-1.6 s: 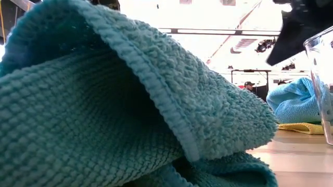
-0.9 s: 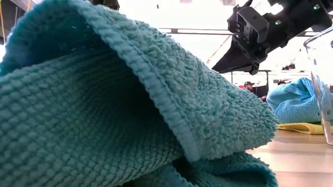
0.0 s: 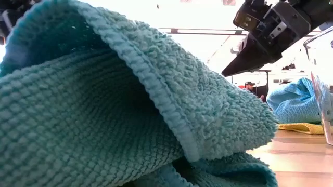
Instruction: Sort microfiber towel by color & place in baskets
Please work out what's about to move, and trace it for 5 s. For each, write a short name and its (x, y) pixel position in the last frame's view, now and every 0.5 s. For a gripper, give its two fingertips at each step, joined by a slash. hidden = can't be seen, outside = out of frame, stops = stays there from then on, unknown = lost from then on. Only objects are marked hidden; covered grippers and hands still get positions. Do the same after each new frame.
light blue microfiber towel: hidden hidden hidden hidden (176, 27) (196, 29) (220, 20) (279, 10) (327, 2) hidden hidden
robot's left gripper: (20, 52)/(25, 51) outside (14, 61)/(14, 61) outside outside outside outside outside (157, 39)/(161, 35) (159, 37)/(163, 31) (158, 29)/(162, 22)
robot's right gripper: (223, 75)/(223, 75) (232, 85)/(232, 85) (229, 83)/(229, 83) (198, 25)/(197, 28) outside outside (191, 3)/(191, 4) (246, 14)/(246, 15) outside outside outside

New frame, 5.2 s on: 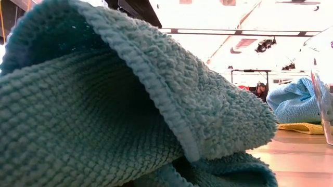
robot's left gripper: (157, 27)/(160, 19) (156, 25)/(159, 17) (156, 25)/(159, 17) (155, 25)/(159, 18) (154, 25)/(158, 17) (154, 25)/(157, 18) (154, 24)/(157, 16) (154, 23)/(157, 15) (153, 24)/(156, 16) (143, 31)/(146, 25) (118, 22)/(120, 15)

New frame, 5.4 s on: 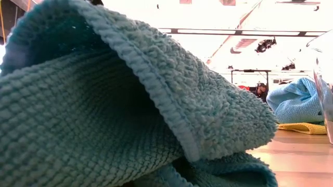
yellow microfiber towel: hidden hidden hidden hidden hidden hidden hidden hidden (174, 52) (180, 31) (176, 63)
robot's left gripper: (103, 7)/outside (102, 4)/outside (102, 4)/outside (59, 22)/(59, 15) (67, 20)/(68, 15) (125, 35)/(130, 28) (155, 88)/(162, 85) (162, 100)/(162, 100) (178, 16)/(178, 16) outside (176, 31)/(176, 31)
robot's right gripper: outside outside outside/(300, 14) (261, 35)/(271, 40) (263, 40)/(273, 42) stops

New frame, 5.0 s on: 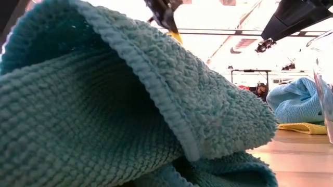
robot's left gripper: (176, 31)/(176, 31) (186, 77)/(186, 77) (181, 101)/(181, 101) (178, 96)/(180, 97) (181, 60)/(185, 61) (160, 7)/(162, 3) outside (65, 43)/(70, 41) (85, 72)/(89, 73) (83, 98)/(86, 100) (78, 111)/(78, 111)
robot's right gripper: (263, 40)/(272, 40) (263, 41)/(272, 41) (262, 41)/(272, 41) (263, 41)/(272, 42) (262, 42)/(272, 42) (261, 42)/(270, 42) (259, 42)/(269, 43) (257, 43)/(267, 44) (251, 49)/(262, 49) (254, 52)/(265, 51) (254, 52)/(265, 51)

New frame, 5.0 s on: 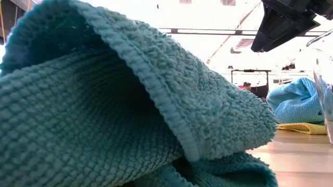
teal microfiber towel: hidden hidden hidden (89, 26) (96, 27) (103, 28) (110, 29) (140, 28) (181, 25) hidden hidden
robot's left gripper: (78, 111)/(78, 111) (71, 84)/(71, 84) (69, 49)/(69, 49) outside outside outside outside outside outside outside outside
robot's right gripper: (254, 52)/(265, 51) (254, 52)/(265, 51) (245, 44)/(256, 44) (223, 23)/(234, 25) (165, 31)/(173, 34) outside/(125, 5) outside/(124, 6) (136, 22)/(137, 22) outside outside outside

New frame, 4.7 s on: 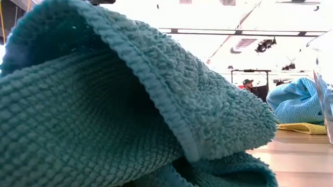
robot's left gripper: outside (118, 3)/outside (123, 13)/outside outside outside outside outside outside (118, 8)/outside (118, 12)/(118, 1) (83, 60)/(87, 59)
robot's right gripper: outside outside outside outside outside outside (303, 12)/(292, 21) (221, 47)/(220, 50) (229, 59)/(229, 64) (231, 52)/(230, 57) (231, 50)/(231, 55)

